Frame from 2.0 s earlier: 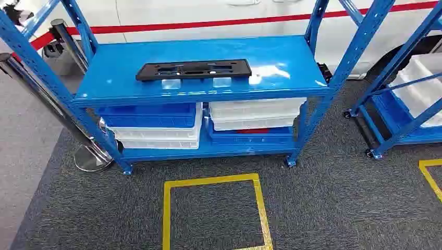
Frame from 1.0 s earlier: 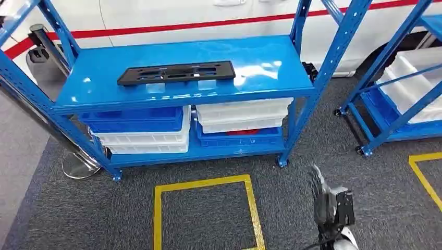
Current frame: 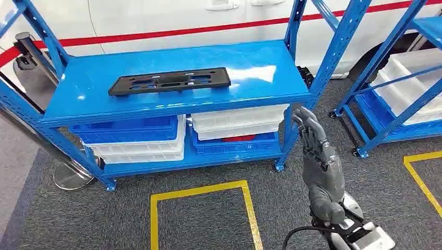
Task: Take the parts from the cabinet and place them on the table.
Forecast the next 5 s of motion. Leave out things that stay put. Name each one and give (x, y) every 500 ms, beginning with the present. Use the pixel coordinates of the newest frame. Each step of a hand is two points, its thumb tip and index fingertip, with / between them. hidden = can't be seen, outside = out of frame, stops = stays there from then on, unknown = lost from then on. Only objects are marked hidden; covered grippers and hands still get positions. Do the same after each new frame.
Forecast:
black plastic license plate holder: (171, 81) (178, 90) (176, 101) (190, 113) (184, 132) (178, 151) (174, 160) (178, 162) (166, 164) (180, 164) (181, 163)
right robot hand: (336, 217)/(301, 108) (333, 249)/(279, 139) (323, 249)/(262, 144) (319, 249)/(253, 144) (286, 233)/(233, 148) (252, 215)/(213, 152) (197, 209)/(176, 150) (162, 202)/(144, 153) (172, 202)/(147, 164) (171, 200)/(149, 162) (176, 193)/(153, 157)

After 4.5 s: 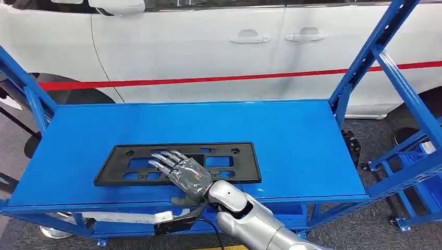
black plastic license plate holder: (180, 164) (181, 163) (182, 163) (175, 160) (180, 156) (179, 136) (225, 81) (323, 115) (328, 152) (331, 166) (335, 175)
right robot hand: (171, 200)/(149, 162) (176, 193)/(153, 157) (181, 186)/(156, 152) (186, 178)/(171, 153) (189, 173)/(180, 157) (191, 156)/(187, 142) (230, 127)/(247, 110) (308, 178)/(318, 151) (318, 209)/(316, 174) (323, 218)/(322, 180) (327, 221)/(324, 178)

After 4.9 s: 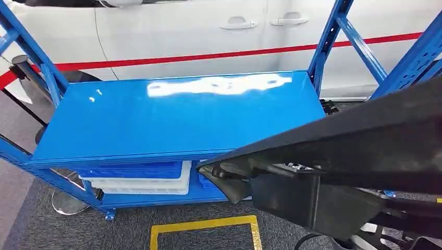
black plastic license plate holder: (335, 173) (336, 183) (337, 192) (338, 200) (334, 196) (331, 197) (325, 192) (298, 193) (271, 193) (252, 187) (232, 180)
right robot hand: (328, 221)/(325, 180) (322, 220)/(319, 171) (316, 219)/(314, 162) (311, 218)/(310, 156) (313, 221)/(310, 163) (312, 222)/(307, 162) (298, 223)/(295, 168) (276, 233)/(275, 183) (259, 238)/(259, 191) (249, 238)/(247, 192) (238, 237)/(236, 193)

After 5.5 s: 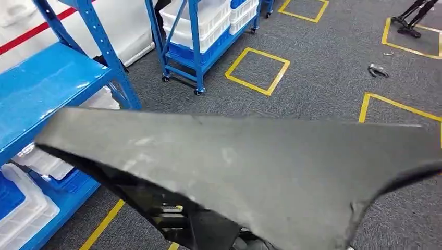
black plastic license plate holder: (221, 188) (202, 160) (193, 153) (196, 155) (199, 156) (200, 158) (191, 158) (182, 159) (173, 162) (164, 167) (156, 168)
right robot hand: (235, 242)/(224, 198) (224, 231)/(220, 186) (211, 219)/(224, 190) (213, 220)/(226, 190) (214, 221)/(227, 190) (215, 222)/(227, 190) (215, 226)/(224, 190) (209, 228)/(219, 192) (201, 229)/(212, 194) (199, 231)/(211, 193) (197, 231)/(208, 191)

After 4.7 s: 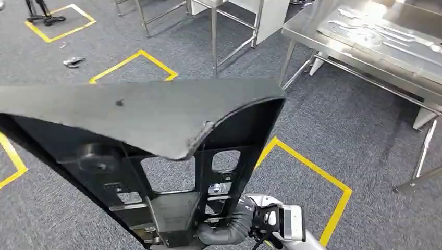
black plastic license plate holder: (160, 169) (153, 167) (147, 165) (150, 166) (156, 168) (161, 169) (165, 170) (171, 171) (173, 170) (174, 174) (175, 179)
right robot hand: (198, 231)/(211, 192) (196, 231)/(207, 190) (193, 231)/(204, 188) (193, 229)/(205, 188) (198, 230)/(208, 190) (201, 230)/(211, 190) (203, 229)/(214, 190) (206, 228)/(218, 191) (207, 229)/(219, 191) (207, 231)/(219, 194) (206, 231)/(218, 196)

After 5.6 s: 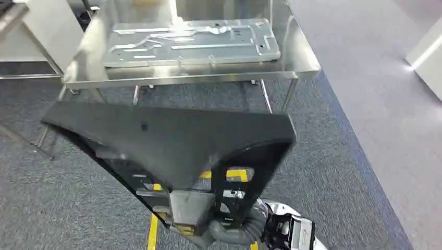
black plastic license plate holder: (181, 174) (186, 173) (188, 168) (188, 167) (185, 168) (189, 156) (224, 93) (219, 111) (213, 129) (217, 132) (227, 134)
right robot hand: (210, 227)/(224, 195) (213, 227)/(228, 193) (214, 225)/(228, 190) (214, 225)/(228, 190) (212, 225)/(227, 190) (217, 212)/(233, 178) (249, 145)/(271, 117) (235, 142)/(241, 121) (221, 140)/(212, 125) (224, 136)/(206, 112) (232, 115)/(195, 70)

